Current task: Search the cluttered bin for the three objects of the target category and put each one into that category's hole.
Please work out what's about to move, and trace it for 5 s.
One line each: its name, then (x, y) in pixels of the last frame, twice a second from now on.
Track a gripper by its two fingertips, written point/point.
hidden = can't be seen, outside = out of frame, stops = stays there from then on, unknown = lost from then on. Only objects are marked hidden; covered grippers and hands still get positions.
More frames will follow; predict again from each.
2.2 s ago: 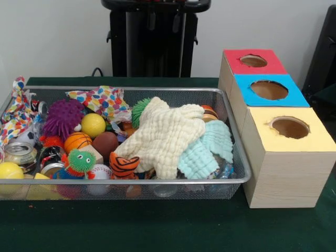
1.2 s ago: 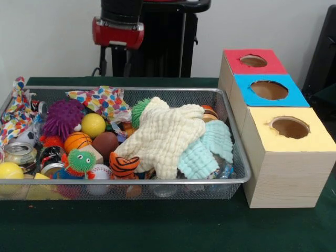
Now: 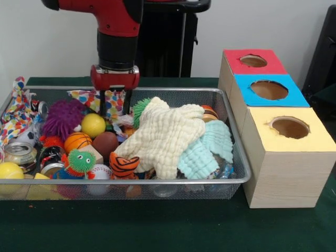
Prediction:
crumpled polka-dot paper: (105, 105) (105, 102) (101, 99) (98, 98) (97, 99) (99, 97) (112, 94) (138, 91) (185, 89) (234, 93) (264, 95)
gripper: (120, 115)/(104, 116) (126, 115)/(111, 116) (117, 113)/(102, 114) (113, 113)/(98, 114) (105, 115)/(105, 115) (107, 113)/(107, 113) (118, 106)/(118, 106) (150, 103)/(150, 103) (203, 100)/(203, 100) (258, 101)/(258, 101) (283, 103)/(283, 103)

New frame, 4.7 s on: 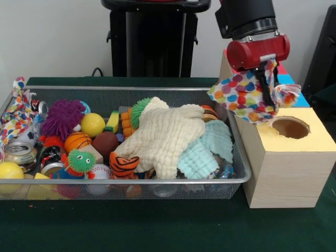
crumpled polka-dot paper: (254, 94) (271, 95) (297, 101) (316, 108) (321, 115) (321, 117) (317, 116) (311, 116) (306, 115) (302, 117) (299, 120)
gripper: (280, 103)/(280, 103) (300, 103)/(300, 103) outside (335, 120)/(335, 120) (333, 129)/(333, 129) (332, 129)/(332, 129) (332, 126)/(332, 126) (332, 124)/(332, 124) (319, 124)/(319, 124) (310, 129)/(310, 129) (306, 133)/(306, 133)

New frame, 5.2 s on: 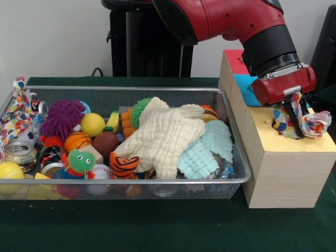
crumpled polka-dot paper: (298, 121) (297, 120) (292, 121) (285, 122) (285, 126) (286, 127) (286, 128) (287, 128) (287, 128) (286, 128) (284, 130)
gripper: (305, 132)/(305, 132) (303, 132)/(303, 132) (287, 133)/(287, 133) (282, 135)/(282, 135) (283, 145)/(283, 145) (281, 147)/(281, 147) (287, 148)/(281, 149) (296, 148)/(281, 150) (296, 148)/(280, 150) (284, 150)/(283, 150) (282, 150)/(282, 150)

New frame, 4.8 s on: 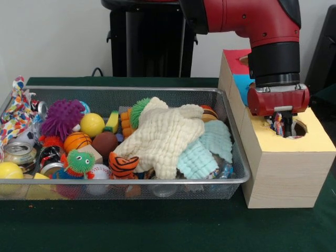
crumpled polka-dot paper: (284, 130) (284, 130) (284, 129) (284, 127) (284, 124) (284, 120) (285, 118) (287, 117) (291, 117) stops
gripper: (282, 150)/(282, 150) (282, 150)/(282, 150) (281, 149)/(281, 149) (279, 144)/(279, 144) (280, 140)/(280, 140) (281, 132)/(281, 132) (282, 128)/(282, 128) (286, 127)/(280, 128) (295, 126)/(274, 129) (297, 122)/(276, 125) (302, 110)/(280, 114)

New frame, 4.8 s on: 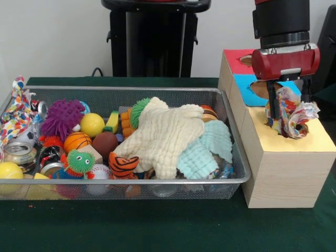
crumpled polka-dot paper: (291, 114) (291, 114) (291, 114) (291, 114) (291, 114) (291, 114) (291, 116) (292, 119) (292, 122) (291, 125) (291, 131)
gripper: (300, 114)/(278, 117) (299, 110)/(277, 113) (302, 101)/(280, 104) (309, 91)/(286, 93) (300, 90)/(288, 91) (288, 90)/(288, 90) (285, 96)/(285, 96) (279, 110)/(279, 110) (283, 120)/(283, 120) (284, 130)/(284, 130) (285, 154)/(285, 154)

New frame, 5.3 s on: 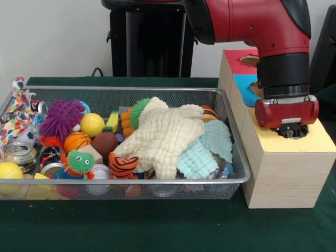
gripper: (290, 162)/(290, 162) (289, 160)/(289, 160) (287, 142)/(287, 142) (296, 124)/(296, 124) (305, 91)/(305, 91) (300, 70)/(300, 70) (225, 64)/(225, 64) (147, 70)/(147, 70) (118, 80)/(118, 80) (93, 94)/(93, 94) (62, 103)/(62, 103)

